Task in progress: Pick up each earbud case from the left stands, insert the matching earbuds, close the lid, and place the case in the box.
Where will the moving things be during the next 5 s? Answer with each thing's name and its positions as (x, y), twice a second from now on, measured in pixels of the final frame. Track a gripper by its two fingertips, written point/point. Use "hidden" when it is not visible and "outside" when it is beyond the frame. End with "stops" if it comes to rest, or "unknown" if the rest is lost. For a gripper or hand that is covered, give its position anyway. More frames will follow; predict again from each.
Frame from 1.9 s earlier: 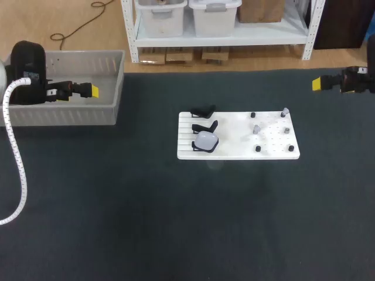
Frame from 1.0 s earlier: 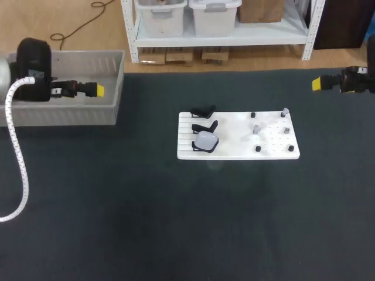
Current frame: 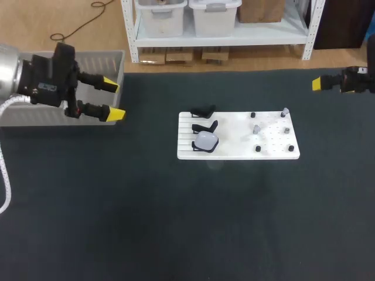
robot's left gripper: (118, 90)/(122, 114) (141, 104)/(141, 131) (159, 116)/(157, 143) (180, 127)/(179, 153) (192, 129)/(192, 152) (197, 132)/(197, 150) (199, 133)/(199, 149) (200, 135)/(200, 148) (202, 136)/(202, 148) (203, 137)/(203, 148) (203, 137)/(203, 143)

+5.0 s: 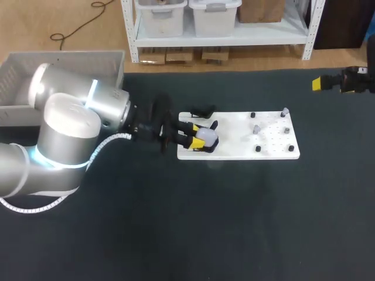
lavender earbud case: (206, 137) (194, 111) (190, 110) (195, 114) (200, 119) stops
robot's left gripper: (203, 137)/(203, 143) (193, 111)/(192, 118) (189, 110)/(189, 117) (194, 114)/(194, 121) (199, 119)/(199, 126) stops
robot's right gripper: (315, 87)/(341, 89) (315, 87)/(341, 89) (315, 87)/(341, 89) (302, 87)/(328, 85) (280, 106)/(303, 97) (251, 124)/(274, 114) (232, 134)/(256, 124) (213, 138)/(237, 128) (203, 133)/(227, 124) (204, 127)/(229, 120) (205, 123)/(231, 116)

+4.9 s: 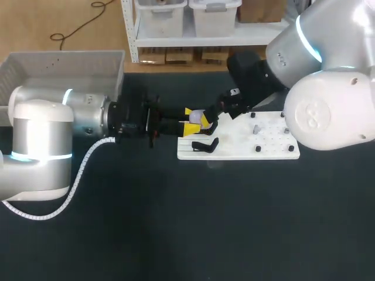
robot's right gripper: (205, 124)/(231, 117) (205, 109)/(232, 102) (240, 98)/(265, 79) (273, 111)/(299, 86) (276, 114)/(305, 96) (277, 115)/(297, 104) (278, 119)/(298, 107) (282, 117)/(294, 109) (282, 117)/(292, 111) stops

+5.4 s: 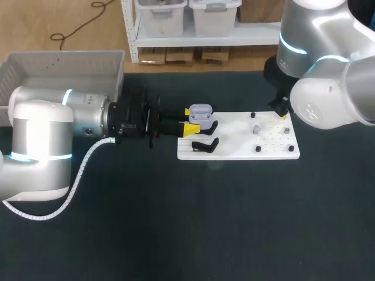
lavender earbud: hidden hidden (292, 103) (280, 100) (264, 96) (260, 99) (242, 103) (235, 105) (224, 106) (213, 108) (202, 109)
robot's right gripper: (283, 117)/(291, 112) (284, 115)/(289, 112) (285, 112)/(290, 109) (283, 104)/(289, 102) (262, 100)/(269, 98) (256, 98)/(263, 97) (232, 107)/(239, 109) (232, 108)/(240, 109) (220, 107)/(227, 109) (204, 110)/(211, 111) (201, 111)/(208, 113)

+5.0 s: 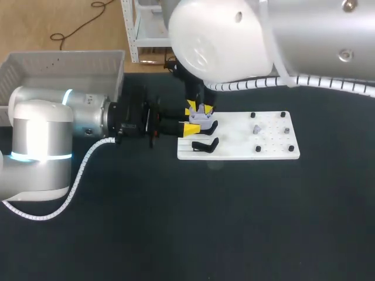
lavender earbud: (202, 109) (202, 111) (202, 112) (203, 113) (204, 115) stops
robot's right gripper: (201, 111)/(208, 113) (200, 113)/(207, 115) (201, 114)/(208, 116) (202, 114)/(209, 116) (191, 105)/(211, 112) (208, 98)/(247, 110) (255, 105)/(285, 109) (256, 125)/(282, 128) (256, 129)/(274, 132) (252, 126)/(266, 129) (254, 128)/(265, 130)

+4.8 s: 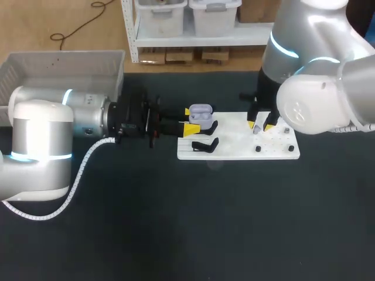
lavender earbud: (257, 129) (257, 129) (257, 129) (258, 124) (246, 113) (231, 101) (211, 103) (202, 109) (199, 111) stops
robot's right gripper: (254, 127)/(264, 129) (255, 129)/(265, 130) (257, 130)/(264, 132) (257, 127)/(263, 128) (263, 115)/(270, 117) (241, 99)/(248, 100) (207, 105)/(215, 104) (199, 111)/(206, 110) (197, 112)/(204, 110) stops

